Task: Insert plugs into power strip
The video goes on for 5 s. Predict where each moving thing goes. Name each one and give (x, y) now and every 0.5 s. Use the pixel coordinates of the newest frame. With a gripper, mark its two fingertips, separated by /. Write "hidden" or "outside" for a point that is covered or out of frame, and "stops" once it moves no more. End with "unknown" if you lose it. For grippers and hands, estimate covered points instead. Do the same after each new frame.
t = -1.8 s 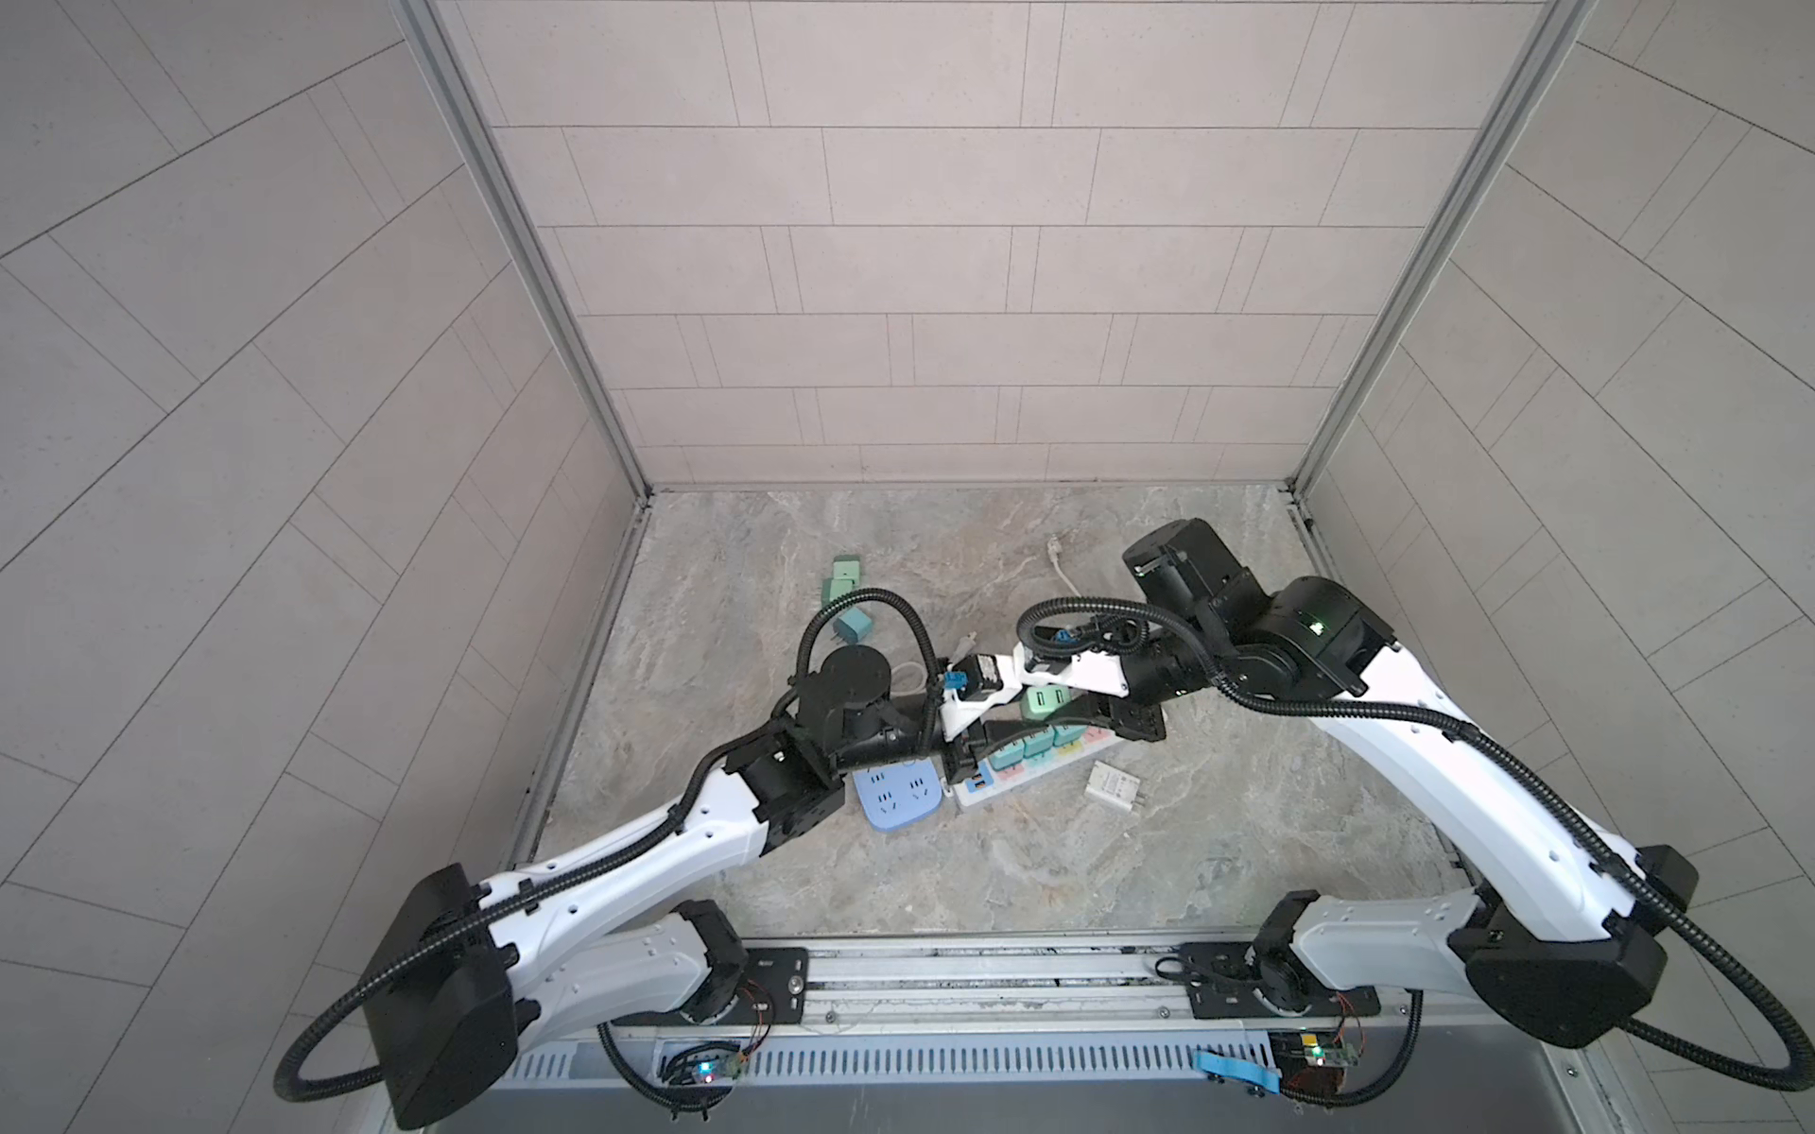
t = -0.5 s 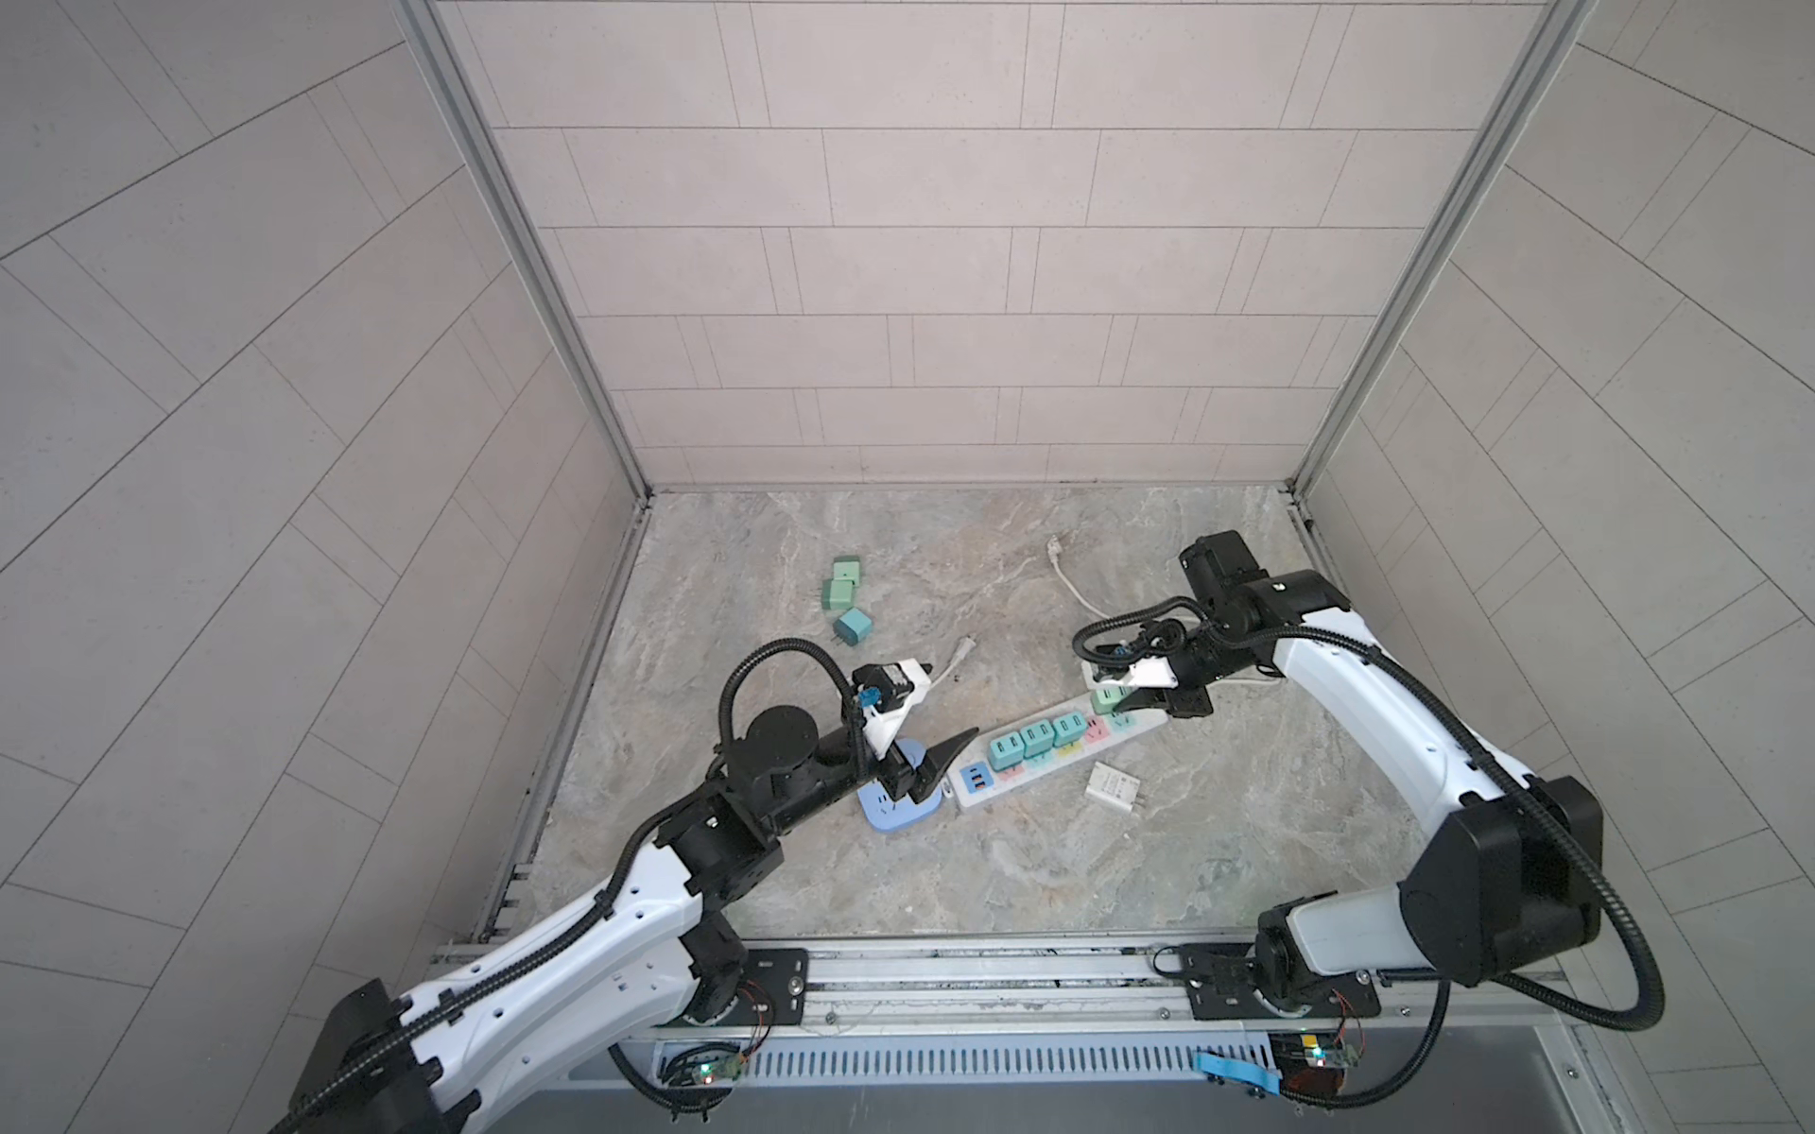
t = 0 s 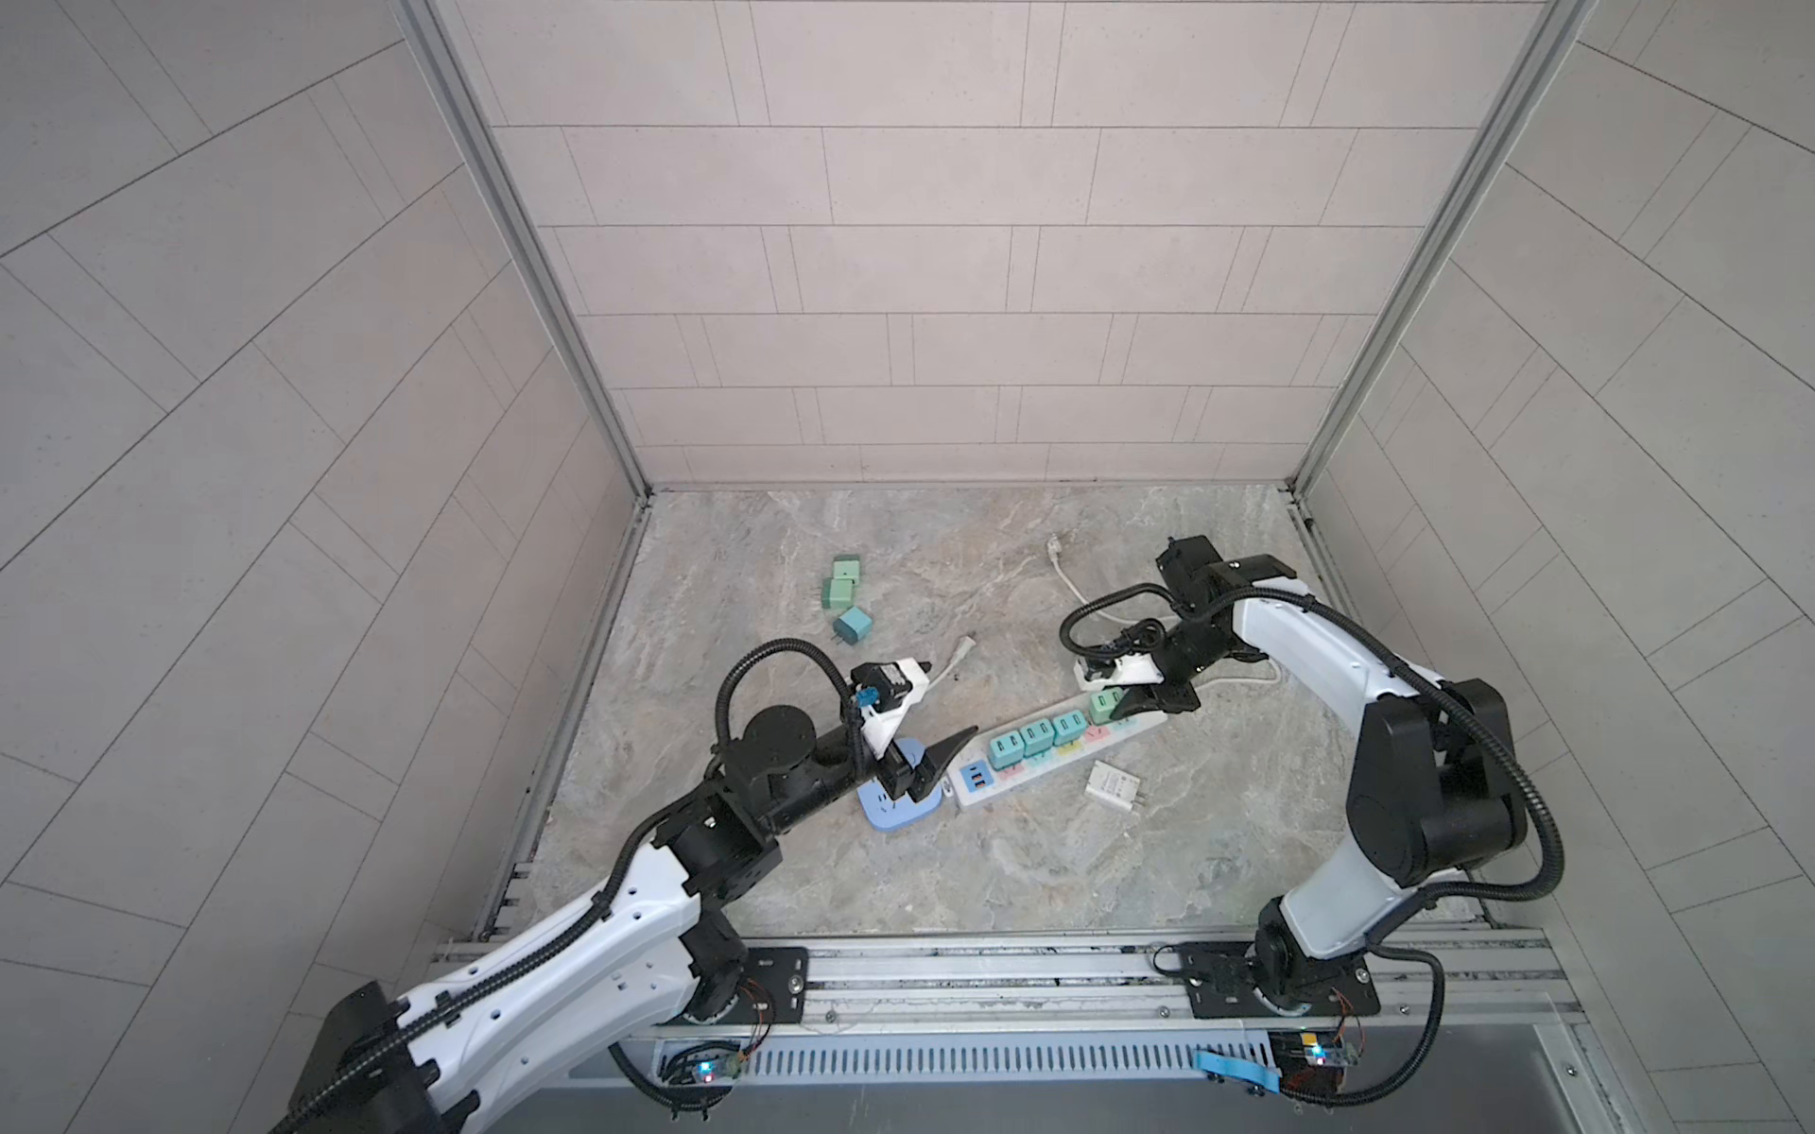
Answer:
light green plug adapter: (1103, 703) (1098, 700) (1095, 709) (1086, 710) (1077, 711) stops
left gripper: (930, 666)/(978, 729) (933, 675)/(978, 731) (922, 675)/(967, 734) (922, 675)/(967, 734) (922, 675)/(967, 734) (894, 654)/(938, 695) (859, 627)/(902, 646) (824, 601)/(866, 597) (844, 604)/(877, 607) (844, 614)/(876, 624) (837, 621)/(871, 636)
right gripper: (1103, 689)/(1112, 717) (1098, 686)/(1106, 714) (1092, 695)/(1103, 723) (1083, 696)/(1093, 725) (1074, 697)/(1083, 728) (1081, 666)/(1080, 712) (1092, 626)/(1080, 691) (1104, 586)/(1080, 670) (1215, 585)/(1149, 637) (1255, 600)/(1181, 619) (1265, 613)/(1194, 610)

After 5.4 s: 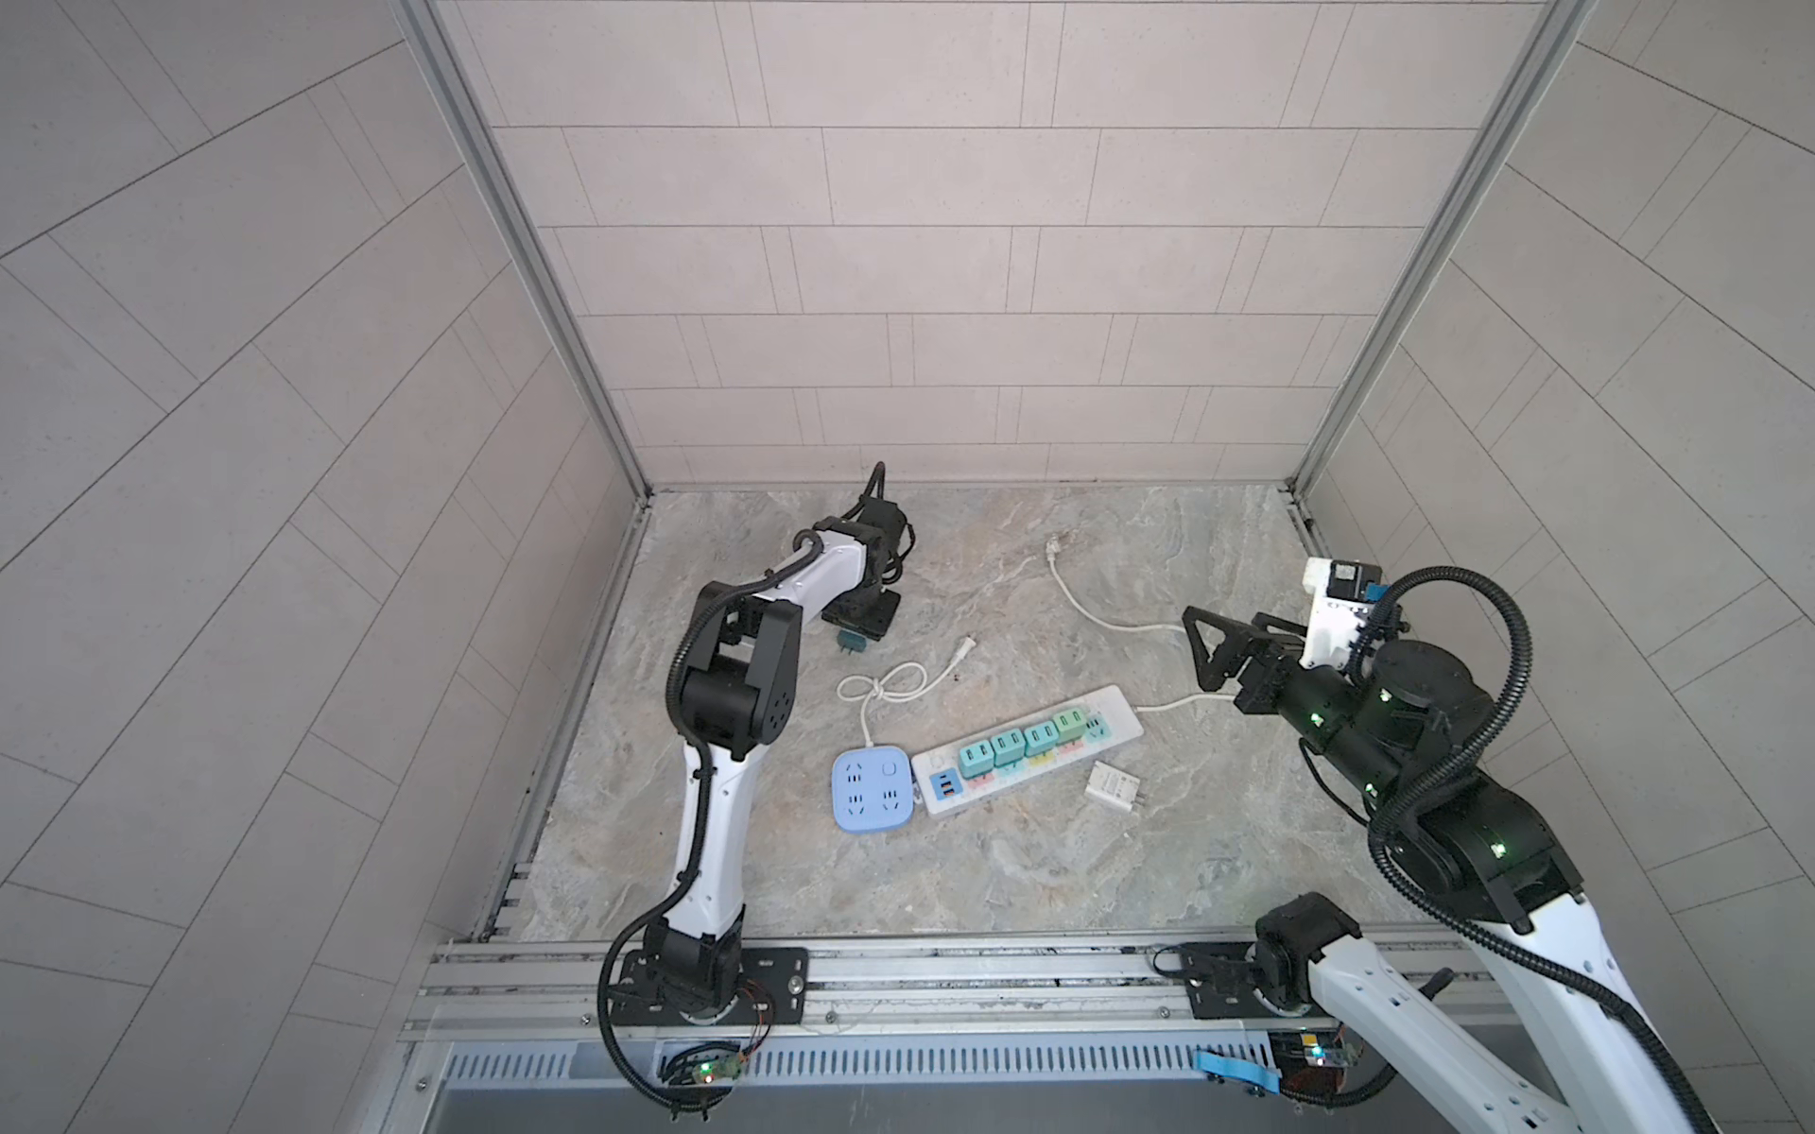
teal plug adapter: (851, 635) (854, 652) hidden (984, 714) (1004, 729) (1012, 725) (1016, 710) (1046, 690) (1112, 692) (1100, 720) (1093, 711)
left gripper: (837, 624)/(871, 641) (839, 644)/(871, 650) (897, 660)/(921, 671) (978, 698)/(1001, 723) (998, 700)/(1021, 737) (1007, 697)/(1021, 737) (997, 687)/(1020, 733) (954, 680)/(997, 736) (882, 703)/(933, 748) (919, 712)/(961, 763) (909, 704)/(957, 753)
right gripper: (1256, 615)/(1183, 610) (1245, 616)/(1174, 612) (1165, 626)/(1109, 633) (1094, 651)/(1047, 667) (1035, 683)/(998, 703) (1023, 698)/(1002, 718) (1025, 691)/(1008, 713) (1051, 674)/(1042, 698) (1109, 680)/(1120, 709) (1098, 706)/(1112, 729) (1090, 696)/(1105, 722)

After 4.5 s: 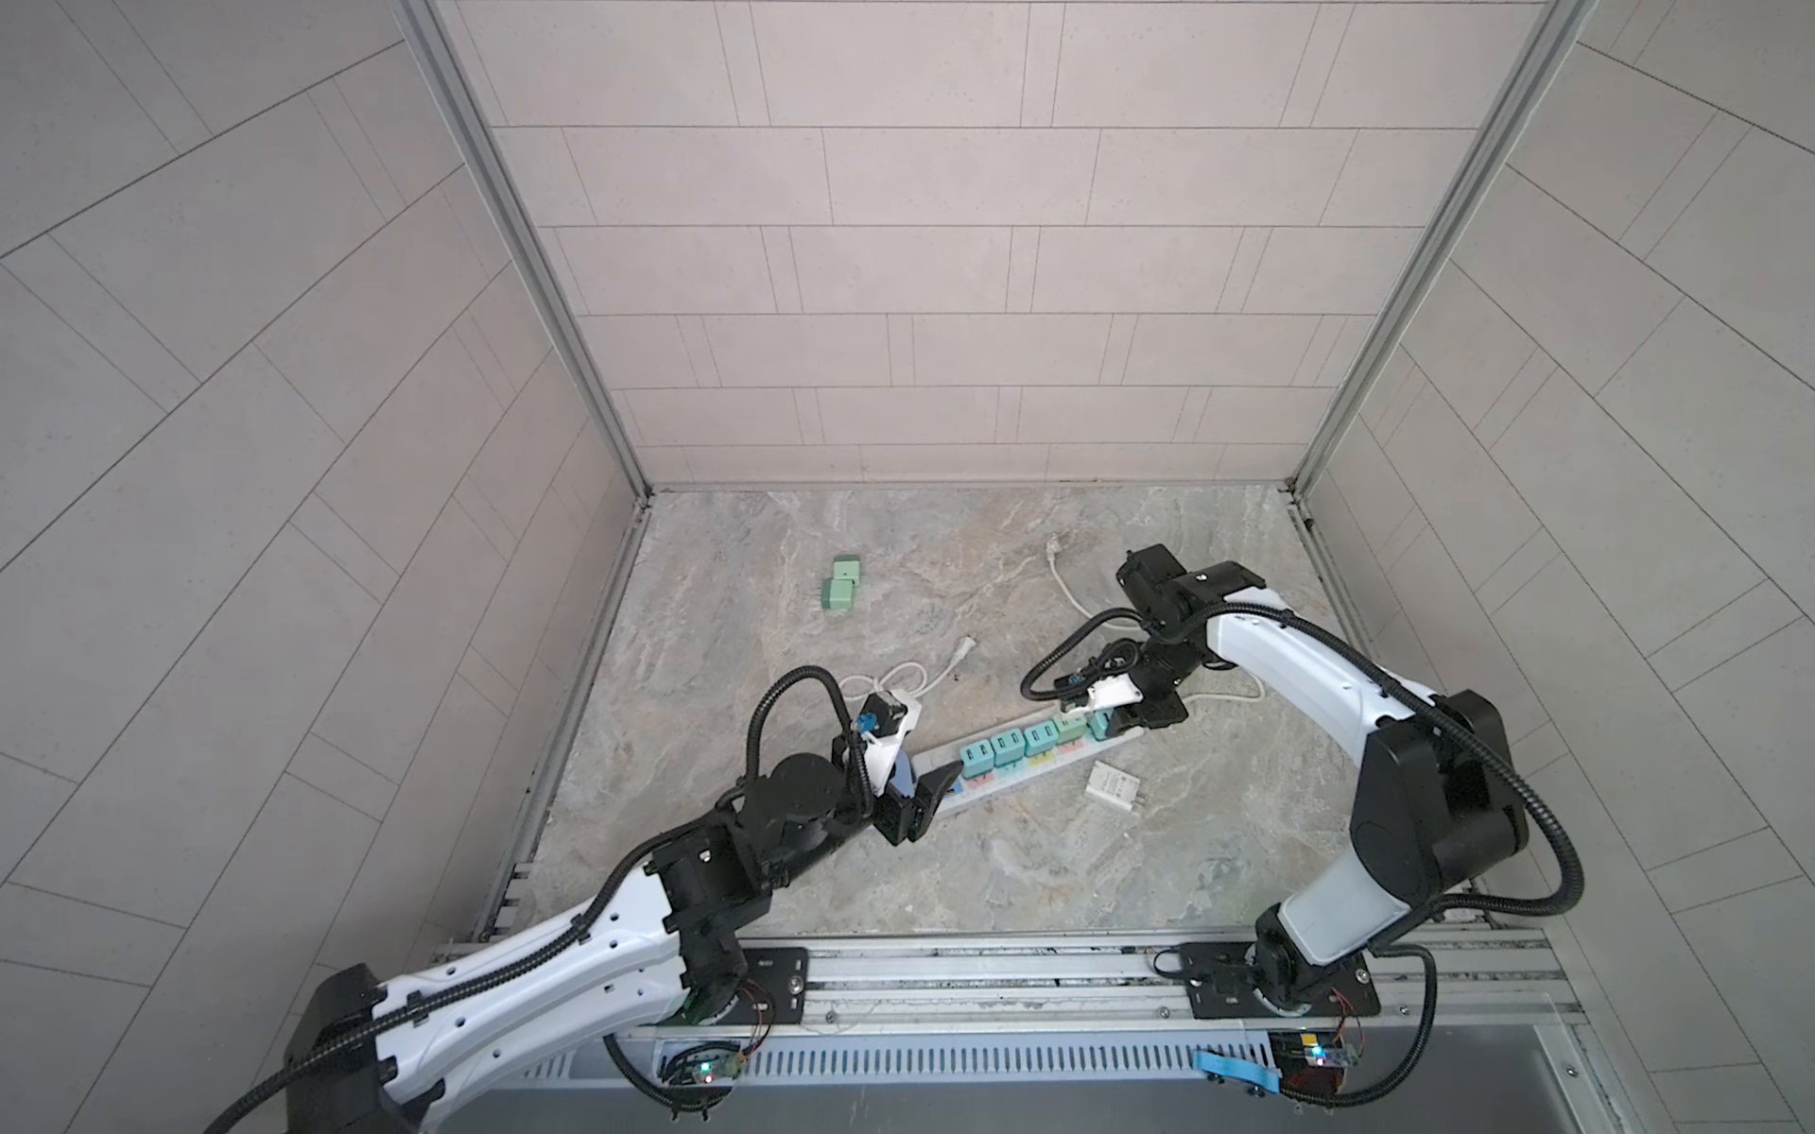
left gripper: (919, 712)/(961, 763) (909, 704)/(957, 753) (907, 703)/(956, 751) (907, 703)/(956, 748) (904, 702)/(953, 746) (874, 684)/(925, 719) (805, 620)/(839, 628) (812, 585)/(847, 587) (834, 568)/(870, 568) stops
right gripper: (1098, 706)/(1112, 729) (1090, 696)/(1105, 722) (1086, 695)/(1100, 720) (1083, 698)/(1100, 721) (1080, 701)/(1097, 727) (1090, 682)/(1096, 719) (1139, 579)/(1104, 588) (1159, 573)/(1123, 577) (1166, 589)/(1137, 595) (1155, 600)/(1121, 608) (1148, 608)/(1116, 616)

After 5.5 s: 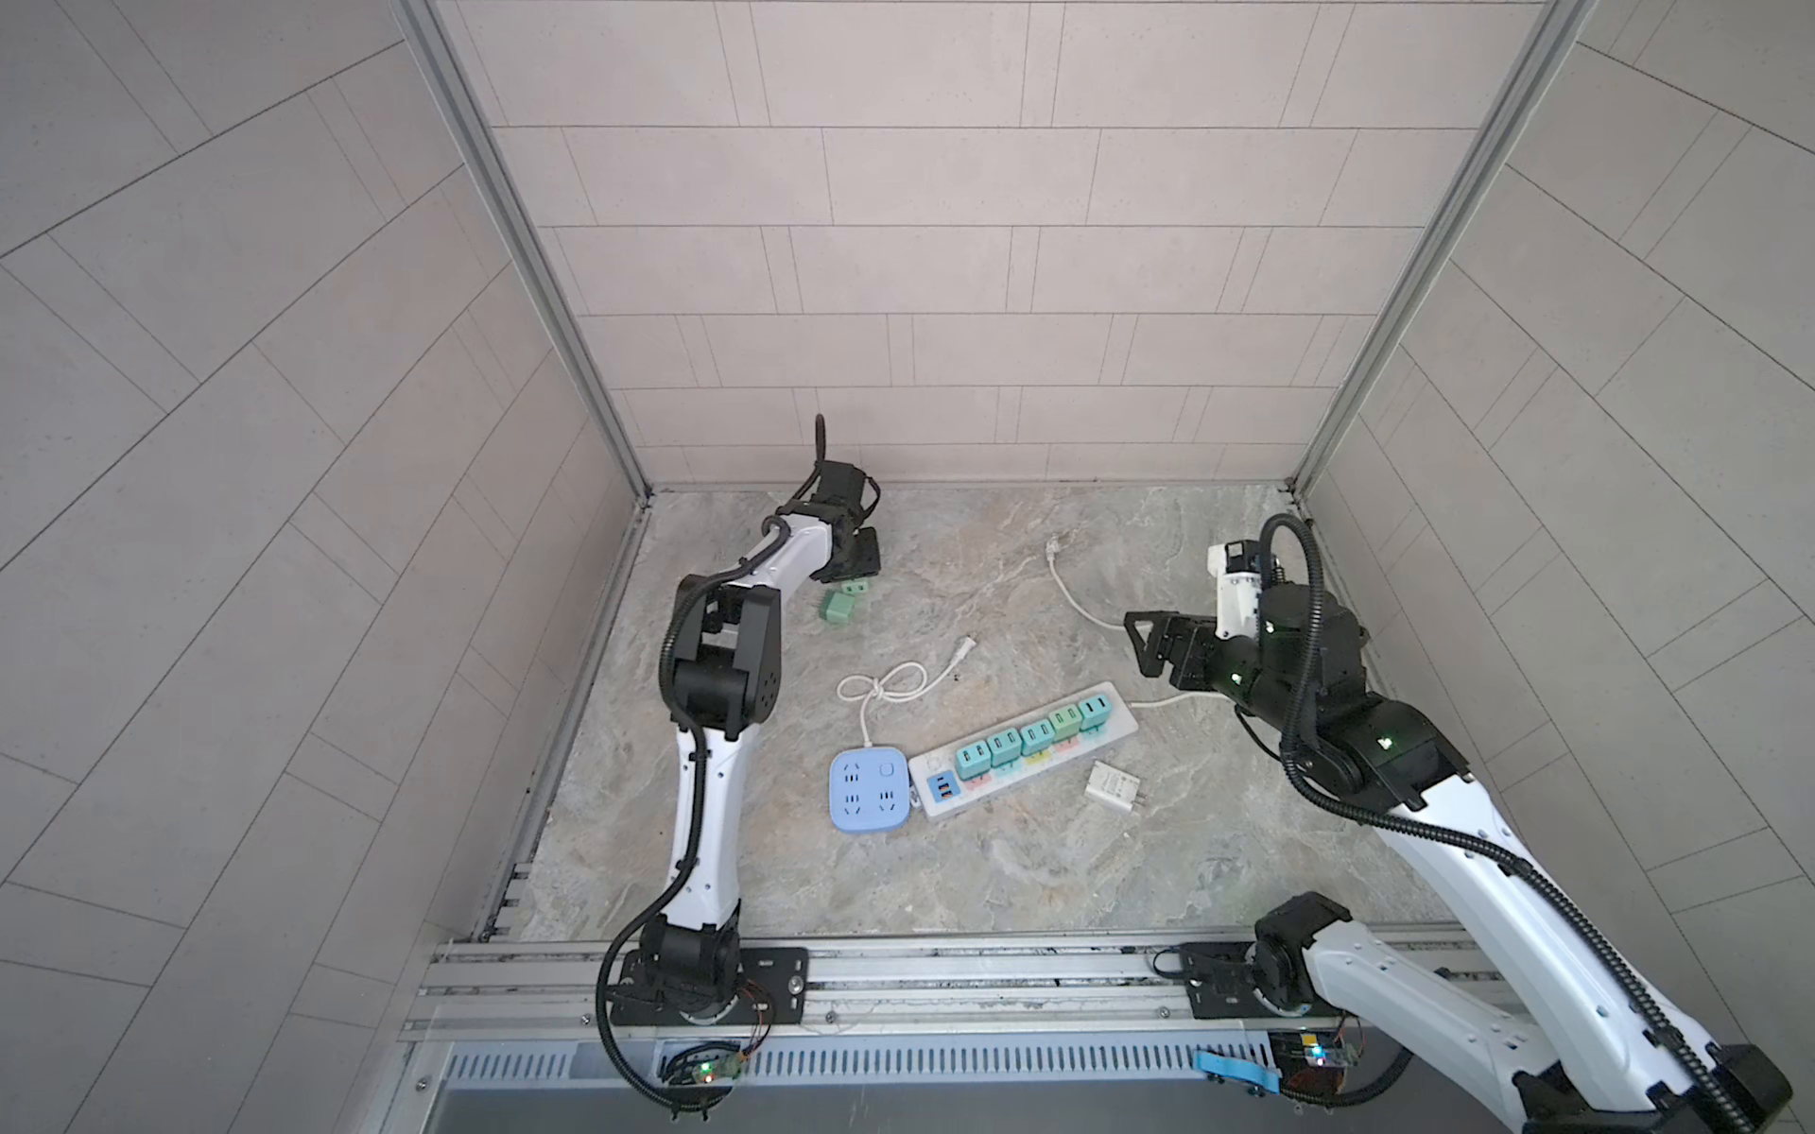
light green plug adapter: (848, 584) (848, 598) (848, 612) (846, 627) (834, 641) (828, 649) (839, 612) hidden hidden hidden hidden
left gripper: (834, 581)/(865, 578) (835, 583)/(859, 586) (836, 585)/(853, 595) (833, 590)/(845, 604) (817, 604)/(828, 618) (803, 610)/(817, 618) (720, 688)/(754, 676) (720, 721)/(749, 704) (690, 729)/(713, 712) (670, 738)/(688, 719) (669, 742)/(686, 723)
right gripper: (1157, 612)/(1123, 618) (1068, 619)/(1028, 637) (979, 627)/(933, 657) (899, 632)/(850, 671) (854, 629)/(817, 666) (845, 635)/(814, 666) (863, 646)/(859, 674) (867, 724)/(882, 752) (866, 762)/(875, 791) (865, 787)/(869, 816) (863, 790)/(866, 818)

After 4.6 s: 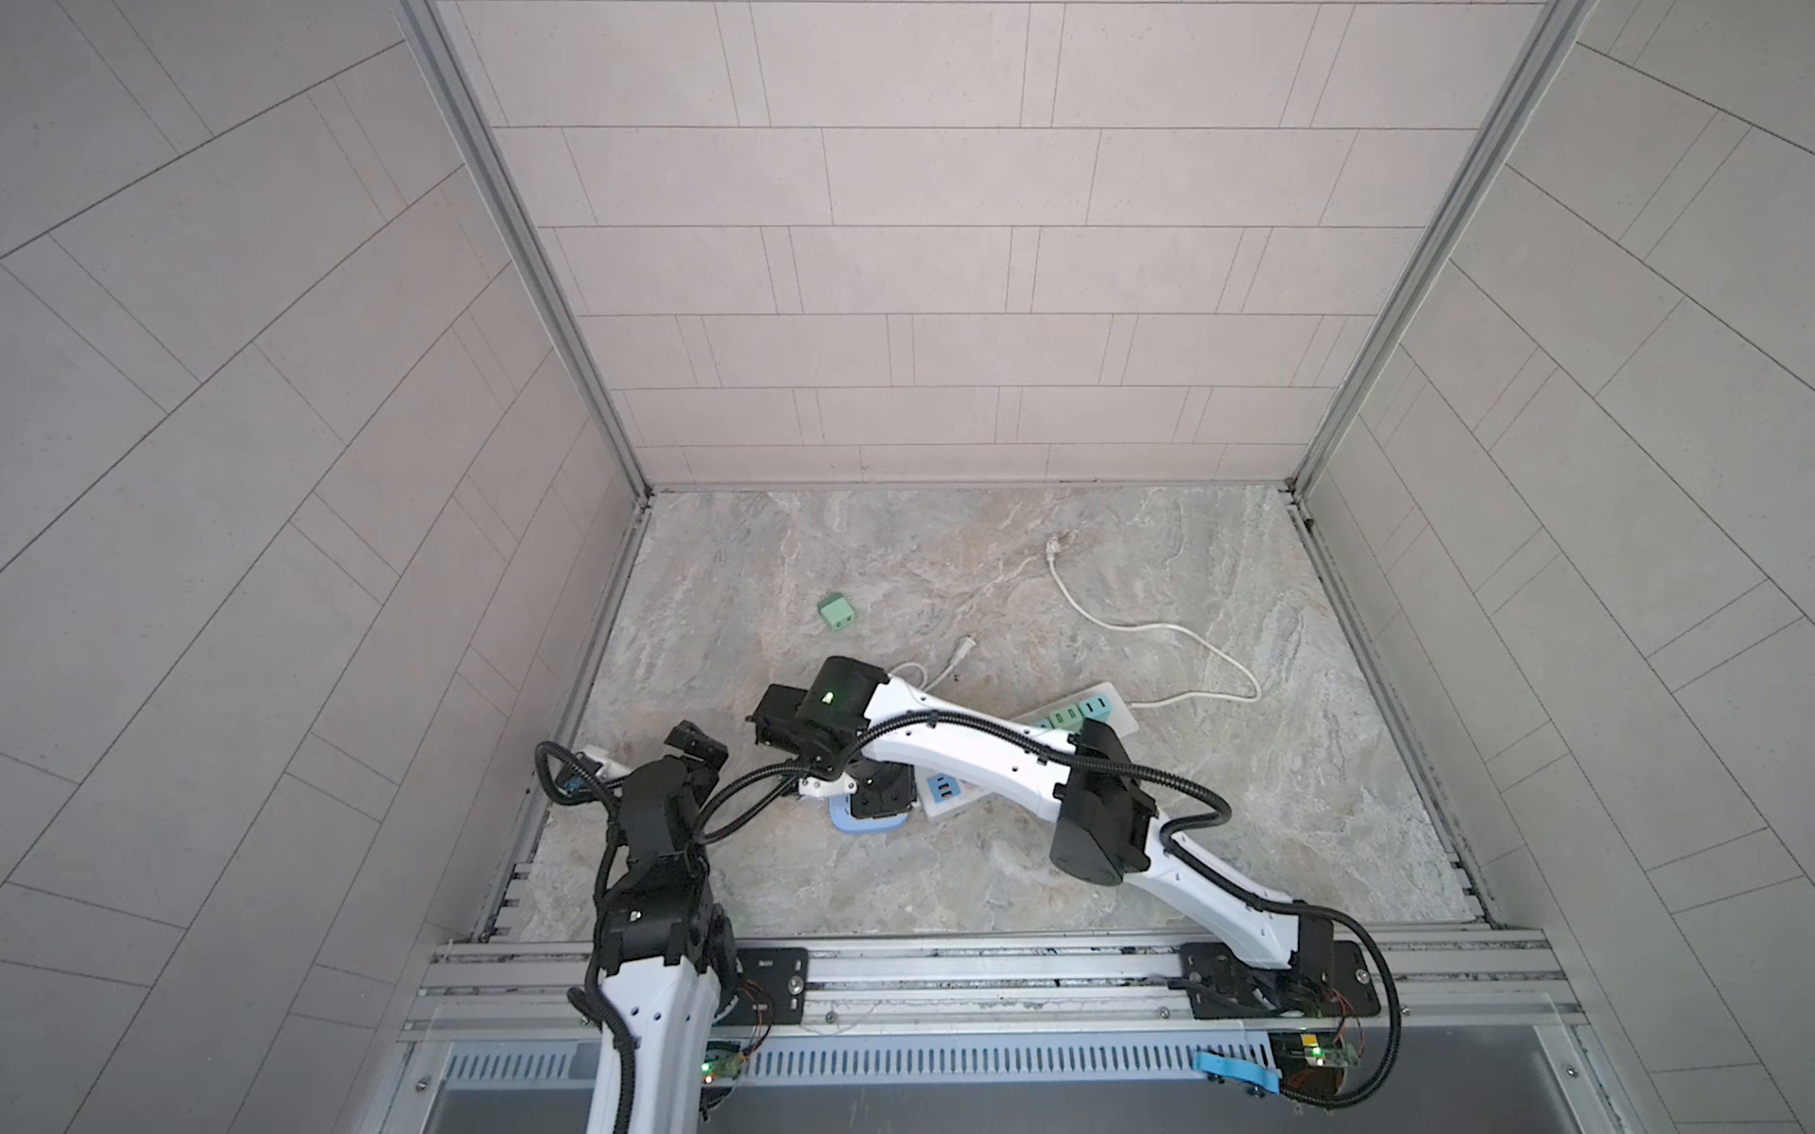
square blue power strip: (871, 788) (871, 788) (866, 792) (872, 809) stops
left gripper: (669, 740)/(686, 720) (669, 742)/(686, 724) (669, 743)/(686, 726) (669, 743)/(686, 725) (675, 737)/(694, 717) (734, 683)/(757, 671) (833, 596)/(859, 596) (826, 612)/(857, 602) (819, 628)/(854, 607) (817, 633)/(847, 611) (825, 616)/(849, 606)
right gripper: (865, 788)/(868, 816) (863, 790)/(866, 819) (859, 797)/(862, 825) (867, 809)/(868, 840) (884, 813)/(884, 858) (937, 775)/(923, 827) (1039, 713)/(996, 742) (1056, 680)/(1015, 694) (1073, 646)/(1033, 646) (1095, 636)/(1054, 624) (1080, 658)/(1031, 654)

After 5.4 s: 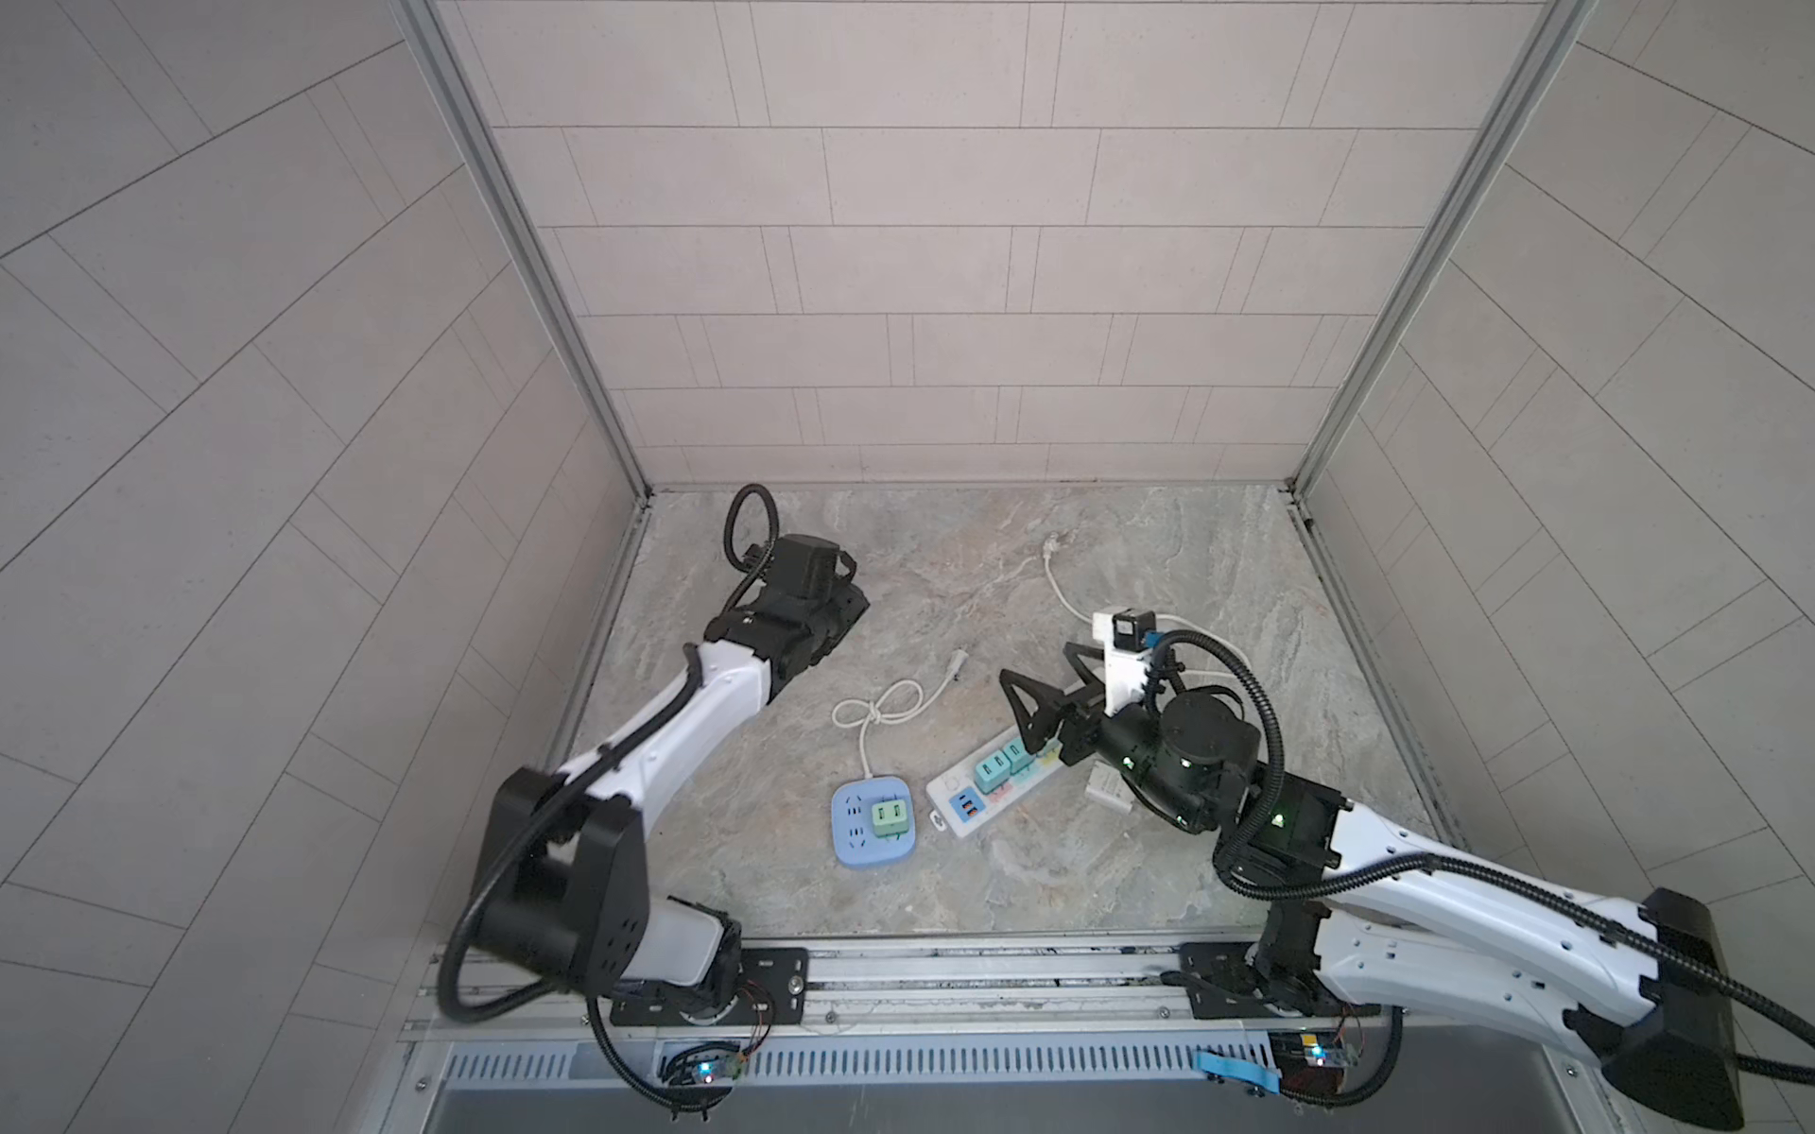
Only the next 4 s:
light green plug adapter: hidden (905, 638) (910, 655) (912, 658) (922, 661) (959, 663) hidden hidden hidden
left gripper: (845, 587)/(865, 601) (910, 621)/(927, 629) (916, 635)/(930, 644) (913, 635)/(927, 647) (901, 636)/(924, 645) (831, 647)/(884, 640) (705, 689)/(731, 700) (688, 720)/(713, 726) (670, 751)/(695, 752)
right gripper: (1066, 646)/(1001, 672) (964, 666)/(913, 703) (942, 663)/(907, 695) (937, 660)/(911, 688) (941, 658)/(919, 682) (955, 675)/(934, 697) (878, 754)/(888, 782) (859, 794)/(862, 824) (840, 834)/(836, 865)

